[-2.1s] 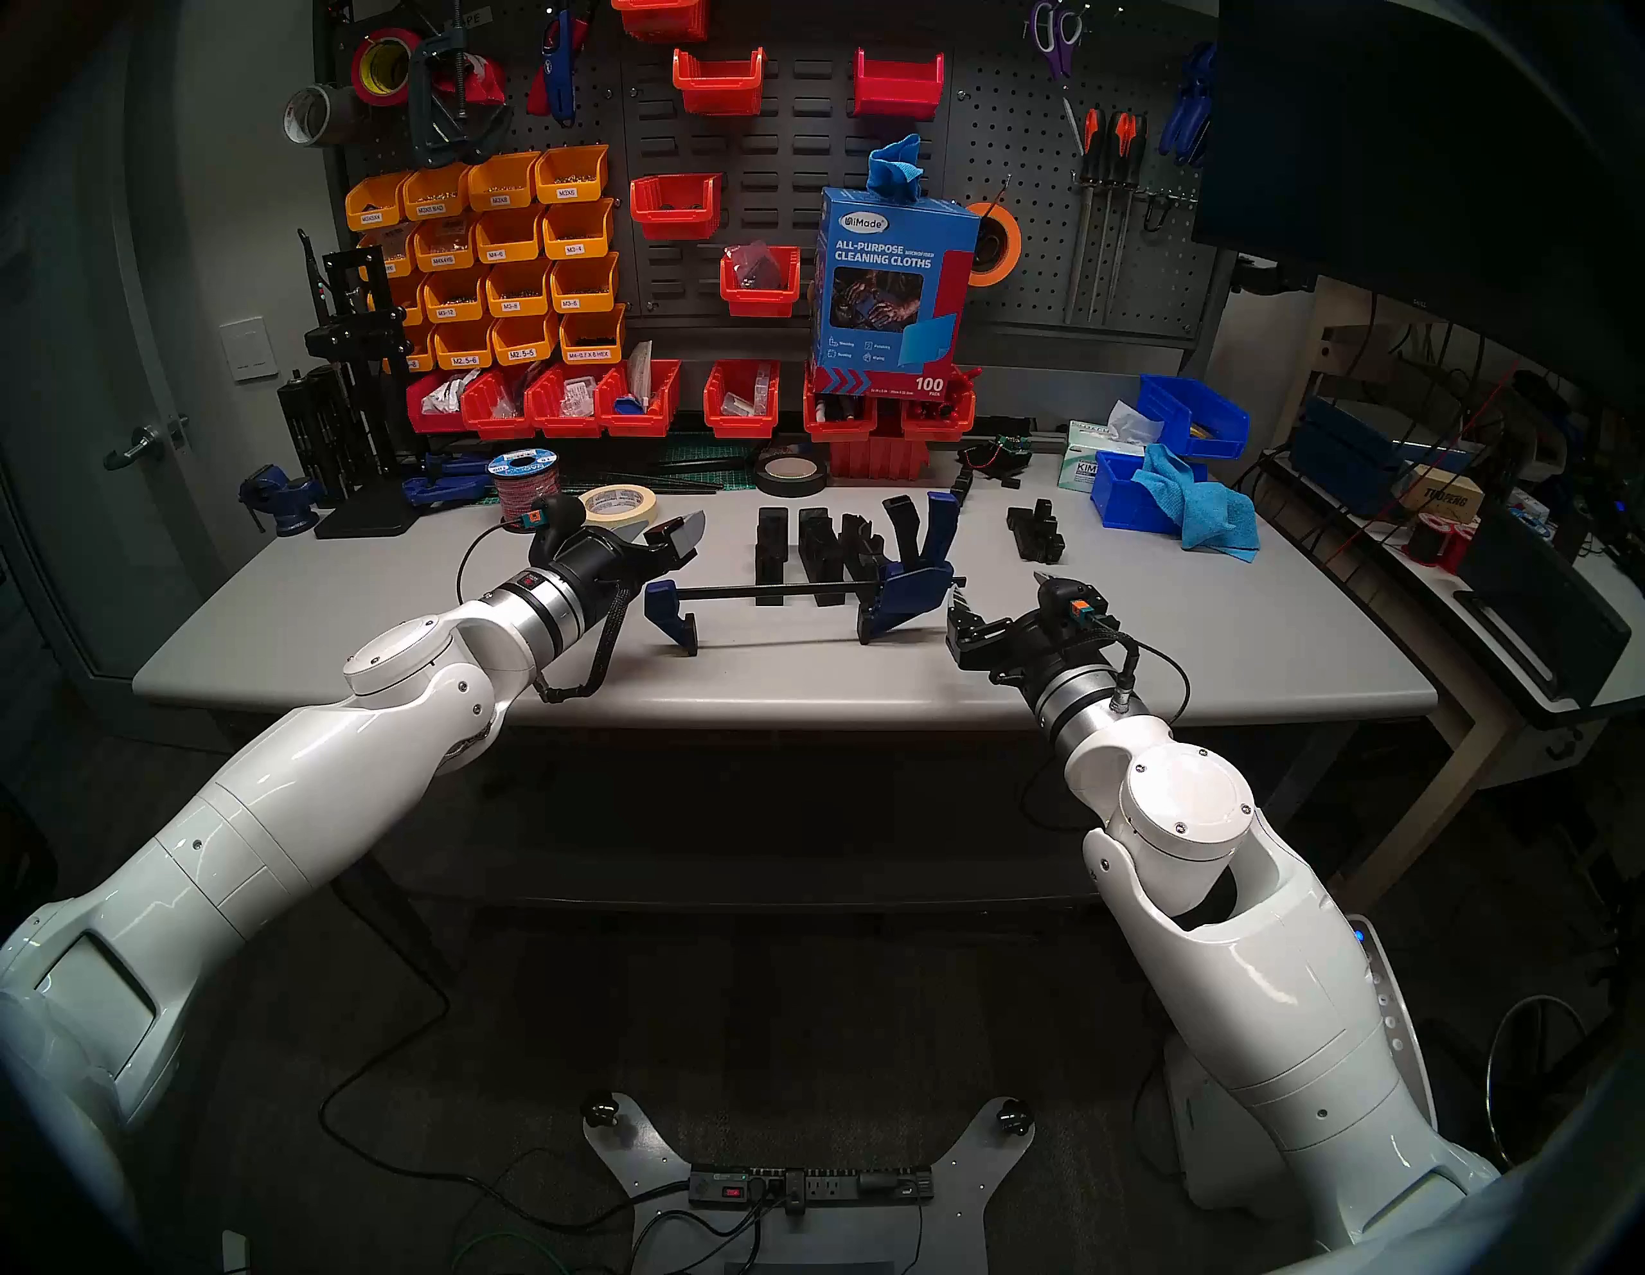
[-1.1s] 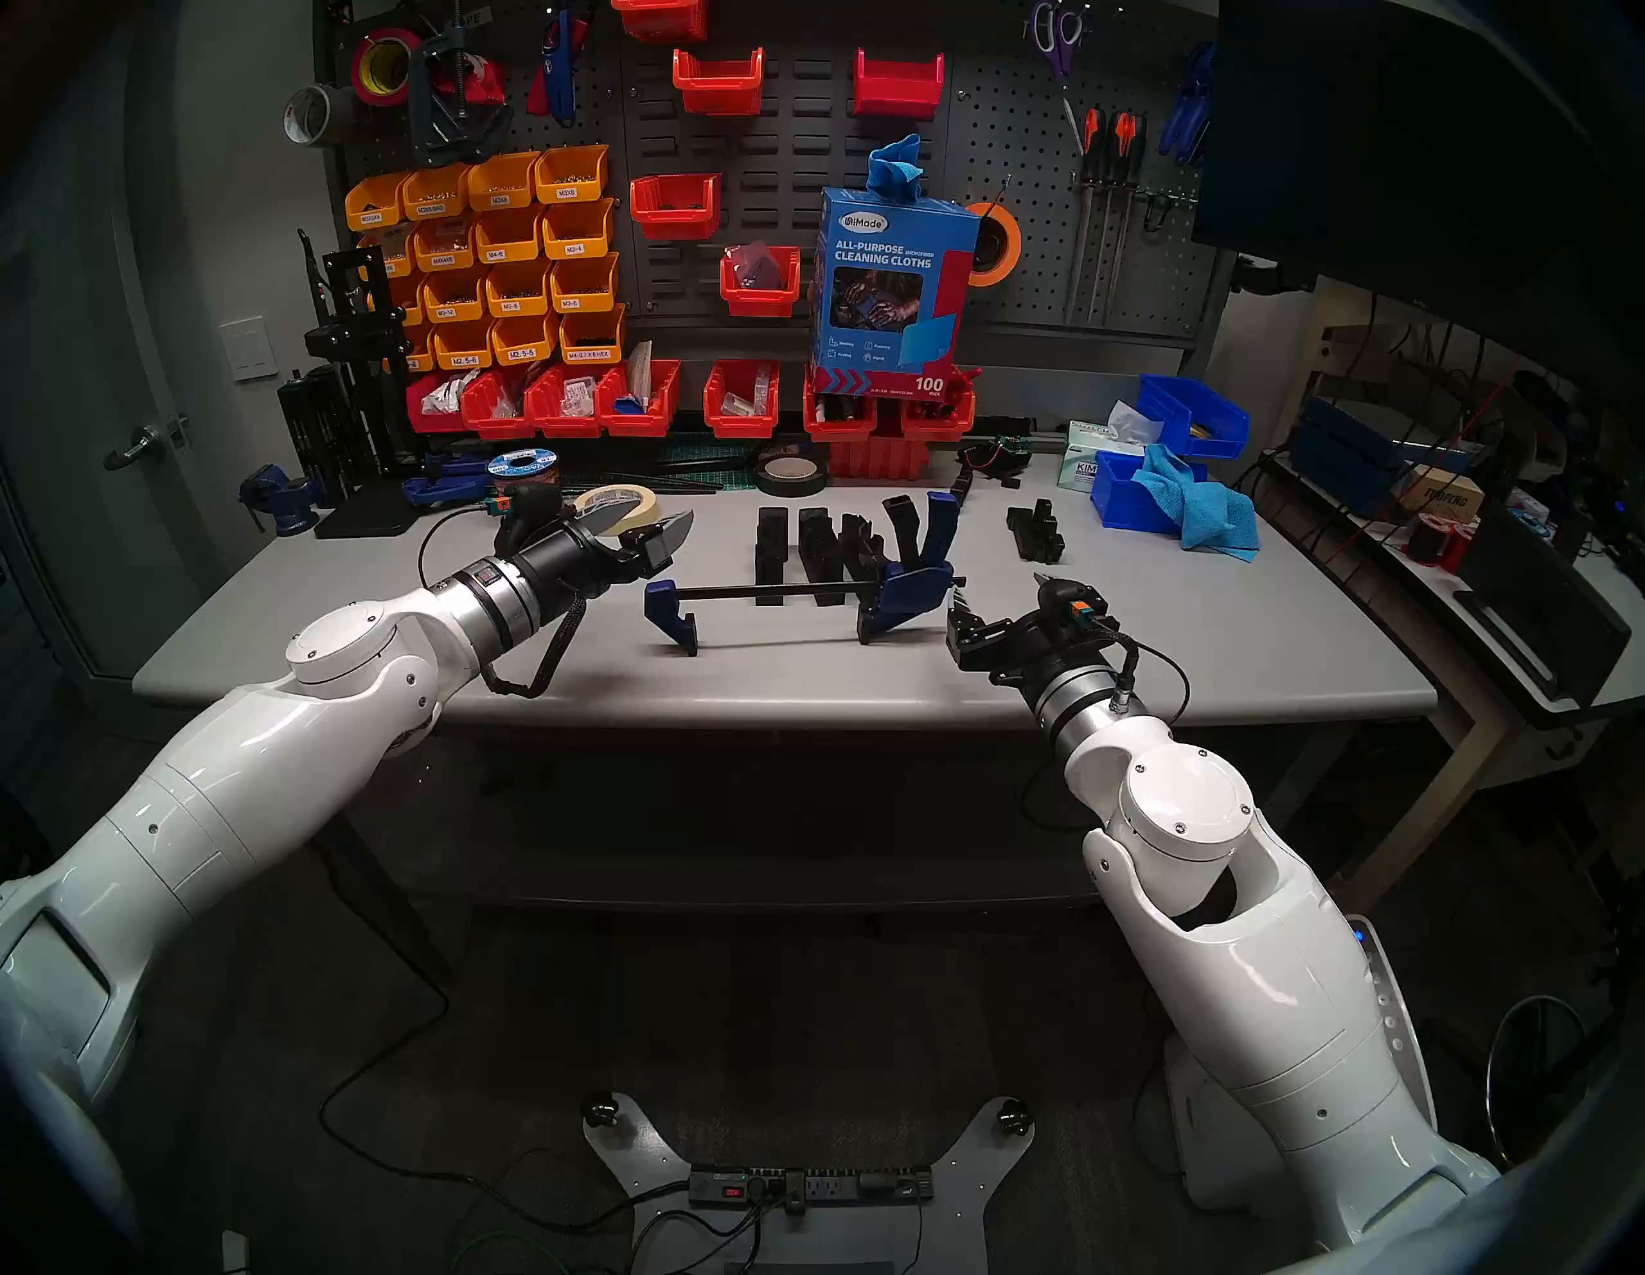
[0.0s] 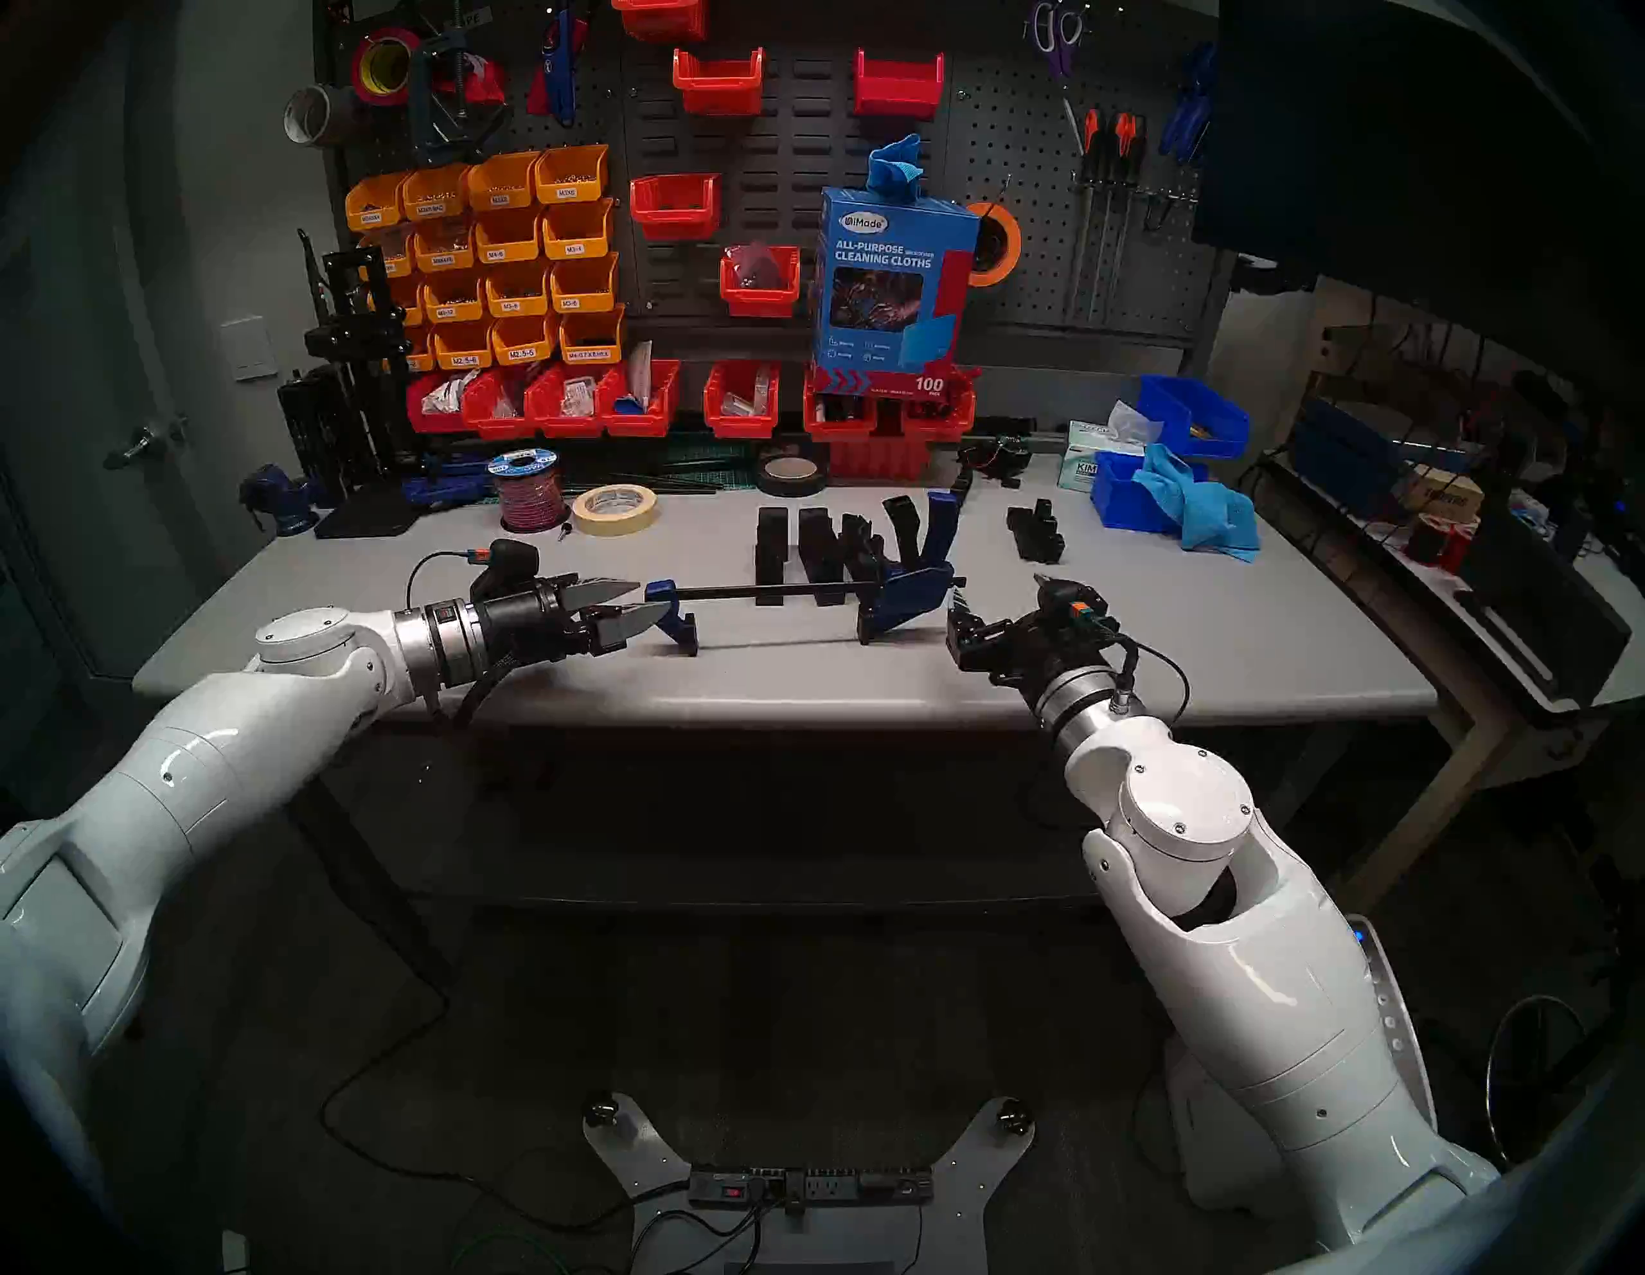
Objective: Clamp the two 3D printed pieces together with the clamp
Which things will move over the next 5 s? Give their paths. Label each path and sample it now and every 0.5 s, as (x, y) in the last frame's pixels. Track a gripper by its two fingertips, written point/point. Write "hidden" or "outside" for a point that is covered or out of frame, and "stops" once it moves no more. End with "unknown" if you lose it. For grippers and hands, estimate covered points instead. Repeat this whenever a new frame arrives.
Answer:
robot's left gripper: (599, 586)/(628, 606) (606, 585)/(626, 606) (619, 596)/(627, 614) (630, 581)/(642, 603) (635, 583)/(642, 603) (628, 589)/(635, 608) (617, 591)/(624, 611) (625, 595)/(629, 611) stops

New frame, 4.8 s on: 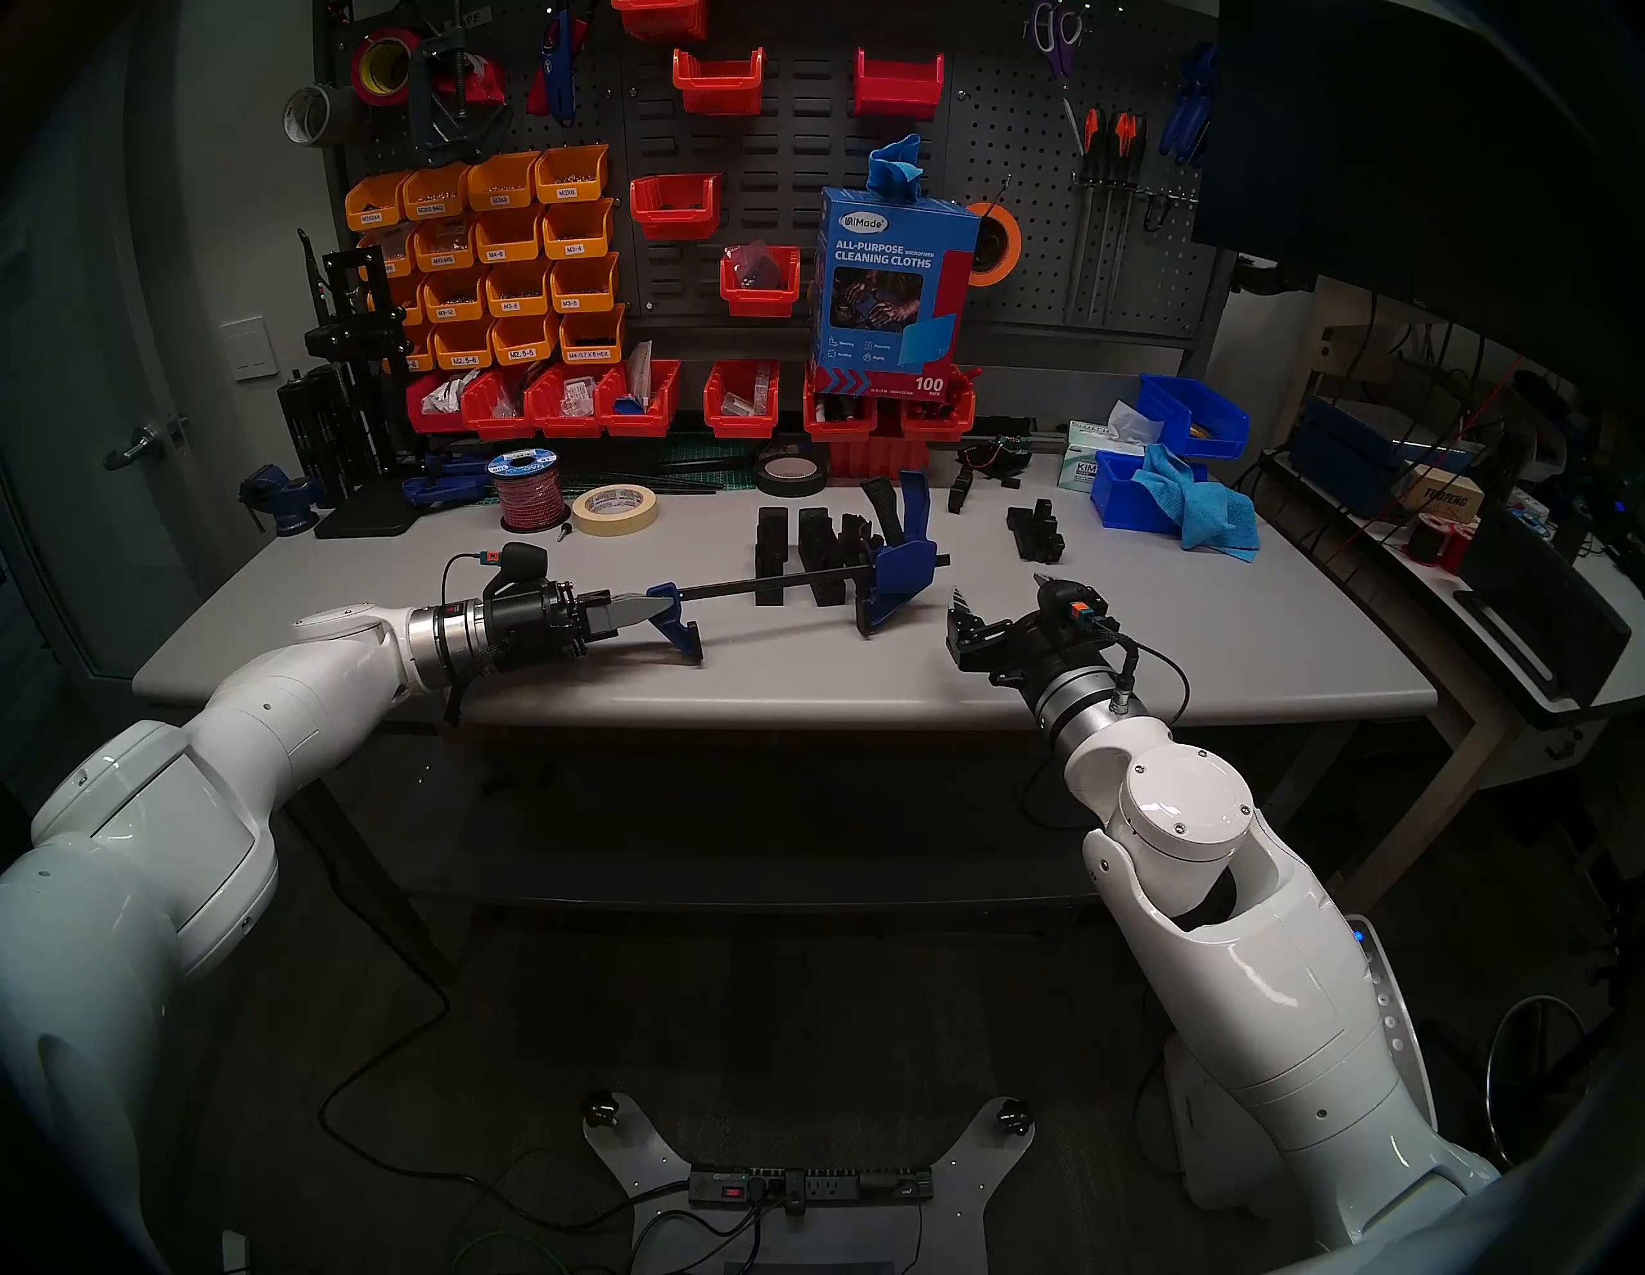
robot's right gripper: (1049, 598)/(972, 610) (1049, 598)/(972, 610) (1048, 598)/(972, 610) (1015, 577)/(936, 595) (980, 542)/(900, 561) (947, 527)/(869, 548) (933, 526)/(856, 546) (941, 506)/(861, 524) (952, 511)/(872, 530) (953, 527)/(874, 544) (940, 536)/(863, 551)

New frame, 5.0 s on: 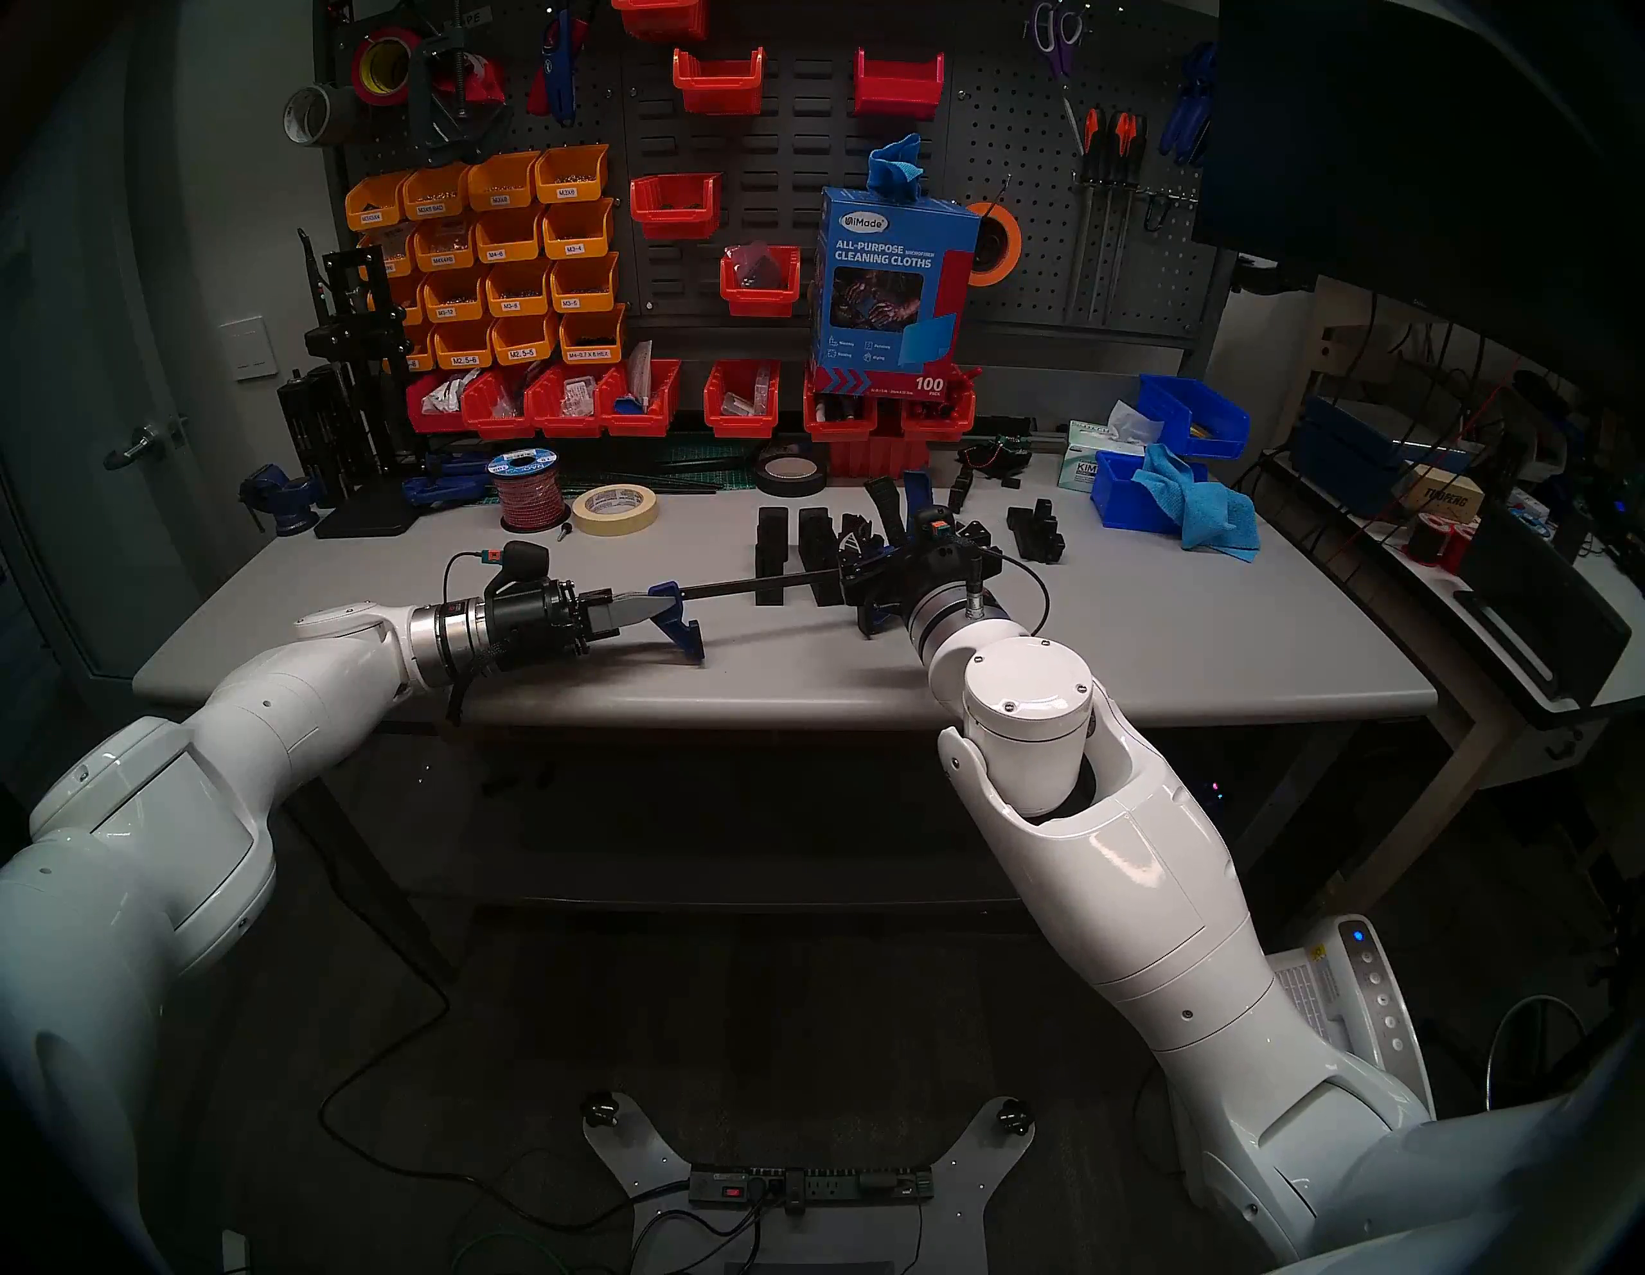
robot's right gripper: (940, 536)/(863, 551) (940, 520)/(863, 537) (946, 524)/(870, 541) (941, 536)/(866, 554) (936, 530)/(863, 549) (938, 529)/(866, 548) (939, 526)/(868, 545) (934, 528)/(865, 548) (924, 532)/(885, 542) (932, 539)/(894, 548) (934, 542)/(898, 550)

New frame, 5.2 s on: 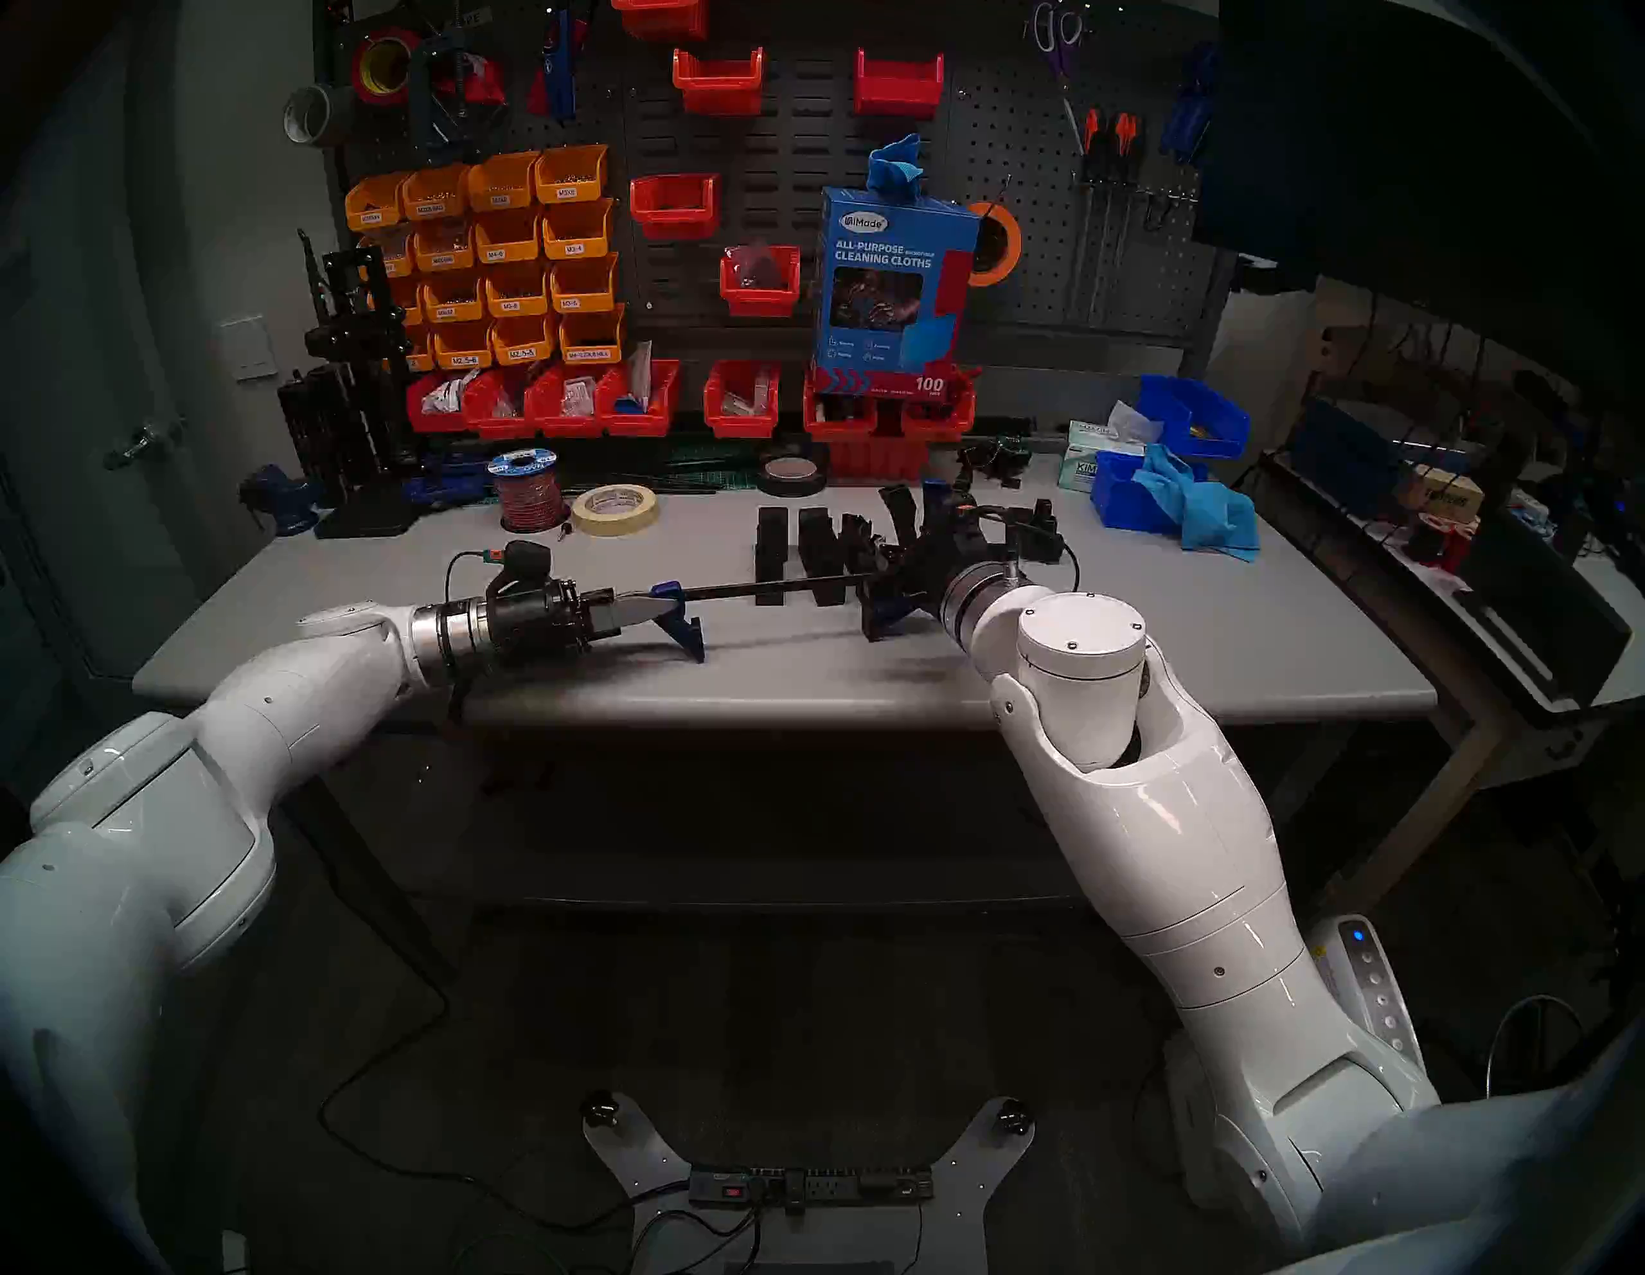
blue and black bar clamp: (822, 581) (824, 579) (829, 577) (839, 572) (842, 552) (846, 526) (849, 502) (851, 494) (851, 494) (849, 493) (828, 485)
robot's left gripper: (631, 602)/(631, 603) (631, 598)/(631, 599) (637, 592)/(637, 593) (646, 584)/(646, 584) (645, 560)/(646, 561) (643, 535)/(644, 536) (648, 509)/(649, 510) (648, 501)/(649, 502) (648, 500)/(649, 501) (648, 501)/(648, 501) (623, 495)/(624, 496)
robot's right gripper: (934, 543)/(898, 551) (934, 544)/(898, 551) (941, 544)/(905, 551) (951, 540)/(915, 547) (956, 520)/(919, 526) (957, 495)/(920, 501) (972, 465)/(934, 471) (977, 458)/(938, 463) (978, 458)/(938, 463) (977, 458)/(938, 463) (949, 453)/(910, 459)

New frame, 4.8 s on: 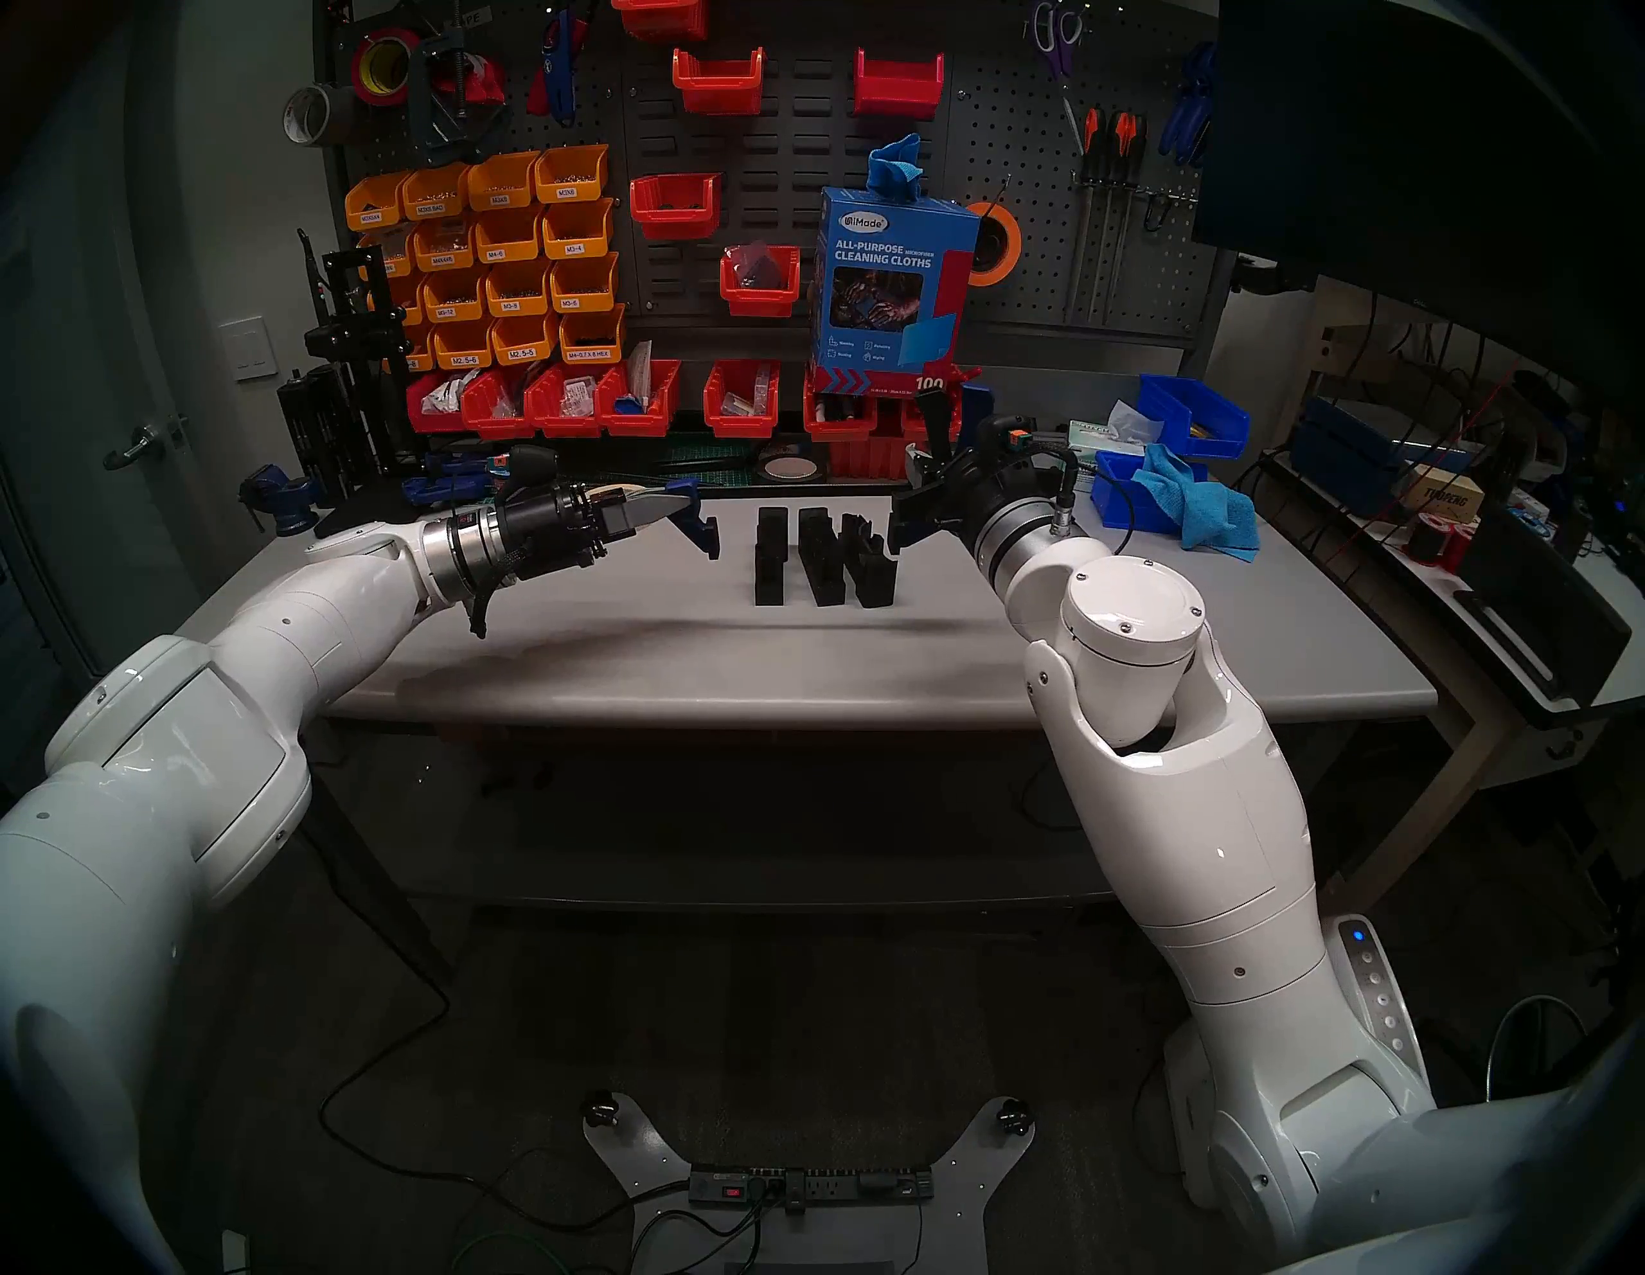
blue and black bar clamp: (846, 491) (805, 477) (812, 465) (824, 460) (836, 462) (839, 467) (836, 470) (836, 471) (847, 475) (873, 481) (870, 482)
robot's left gripper: (643, 500)/(643, 501) (605, 486)/(606, 487) (622, 472)/(624, 473) (646, 470)/(647, 470) (672, 475)/(674, 475) (679, 479)/(681, 480) (673, 482)/(674, 482) (672, 482)/(673, 483) (674, 482)/(676, 483) (656, 479)/(657, 480) (651, 472)/(651, 473)
robot's right gripper: (971, 455)/(932, 461) (925, 445)/(886, 452) (929, 432)/(890, 437) (938, 425)/(899, 431) (941, 426)/(902, 432) (939, 430)/(901, 436) (935, 434)/(897, 441) (937, 437)/(901, 444) (943, 438)/(906, 446) (977, 446)/(941, 453) (979, 448)/(943, 455)

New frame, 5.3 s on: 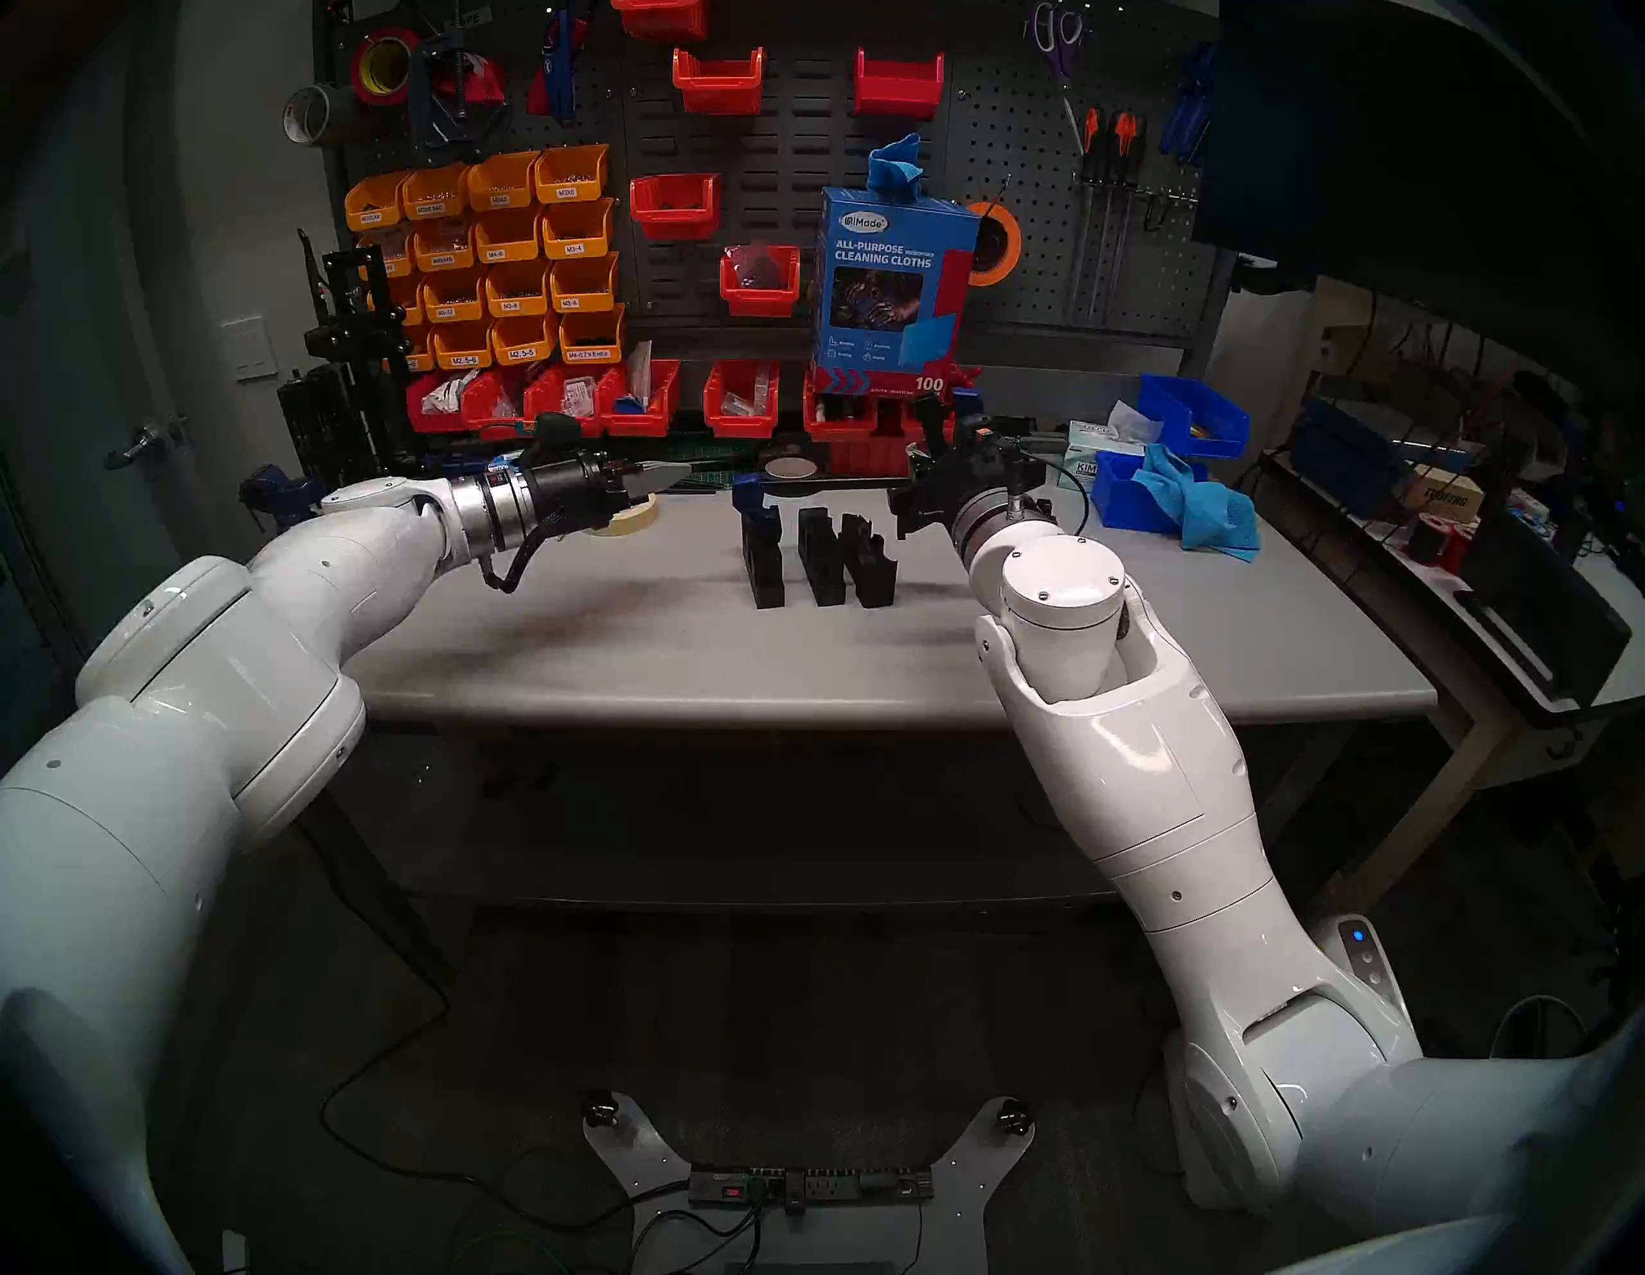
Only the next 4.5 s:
blue and black bar clamp: (869, 483) (854, 485) (853, 482) (837, 474) (820, 475) (817, 477) (818, 479) (823, 481) (829, 485) (835, 488)
robot's right gripper: (966, 452)/(931, 459) (951, 457)/(915, 464) (953, 454)/(918, 460) (939, 442)/(903, 448) (921, 439)/(886, 446) (911, 445)/(877, 452) (917, 445)/(882, 452) (924, 448)/(889, 454) (927, 451)/(892, 457) (935, 455)/(901, 462)

